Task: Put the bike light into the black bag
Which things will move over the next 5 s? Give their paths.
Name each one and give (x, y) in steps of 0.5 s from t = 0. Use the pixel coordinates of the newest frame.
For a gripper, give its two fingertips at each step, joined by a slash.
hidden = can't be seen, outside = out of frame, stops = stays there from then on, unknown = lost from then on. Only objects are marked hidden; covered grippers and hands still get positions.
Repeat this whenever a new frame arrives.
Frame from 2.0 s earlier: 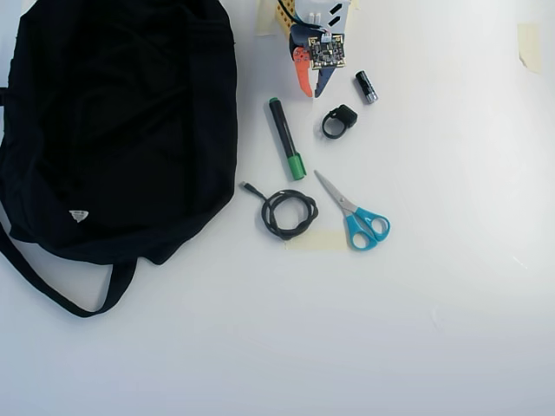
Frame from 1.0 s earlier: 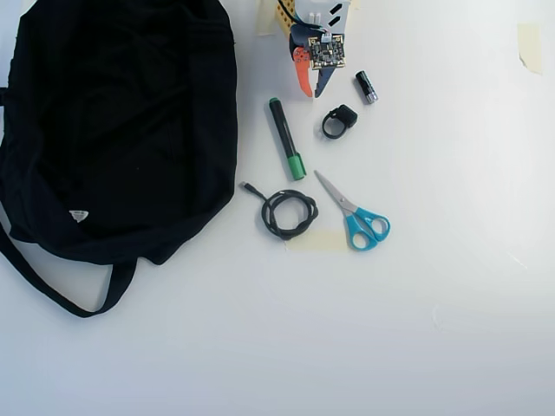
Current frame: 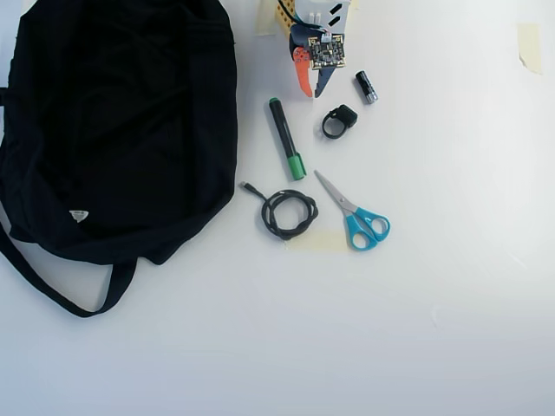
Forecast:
gripper: (318, 93)/(318, 93) (318, 94)/(318, 94) (327, 114)/(327, 114) (364, 138)/(364, 138) (380, 195)/(380, 195) (371, 216)/(371, 216) (371, 216)/(371, 216) (365, 216)/(365, 216) (368, 172)/(368, 172) (377, 125)/(377, 125) (366, 109)/(366, 109)

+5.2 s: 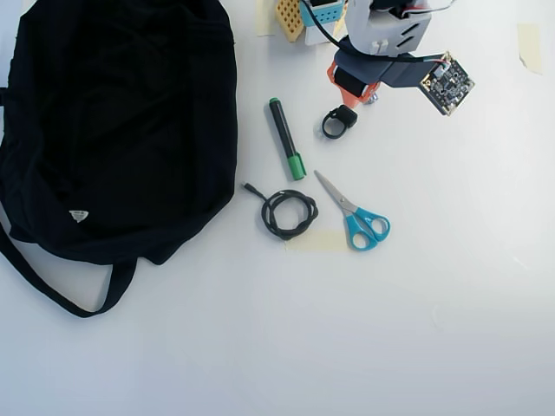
black bike light with ring strap: (339, 121) (339, 121) (339, 121) (339, 121) (339, 121) (339, 121) (339, 121) hidden hidden hidden (347, 133)
gripper: (360, 109)/(360, 109) (352, 117)/(352, 118) (349, 121)/(349, 121) (348, 124)/(347, 128) (348, 123)/(346, 137) (348, 127)/(346, 141) (348, 133)/(346, 147) (349, 135)/(349, 135) (365, 129)/(365, 129) (376, 138)/(376, 138) (351, 136)/(351, 136)

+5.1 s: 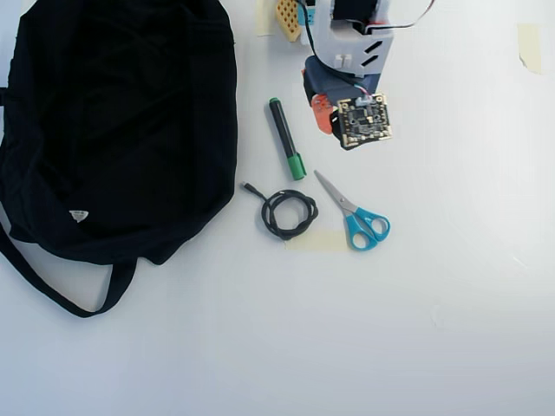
black bike light with ring strap: (347, 133) (253, 128) (137, 89) (119, 89) (125, 100) stops
gripper: (338, 136)/(338, 136) (246, 135)/(246, 135) (119, 70)/(119, 70) (130, 109)/(104, 97) (270, 149)/(243, 153) (334, 133)/(334, 133) (354, 107)/(353, 107) (335, 100)/(335, 100) (332, 96)/(331, 96) stops

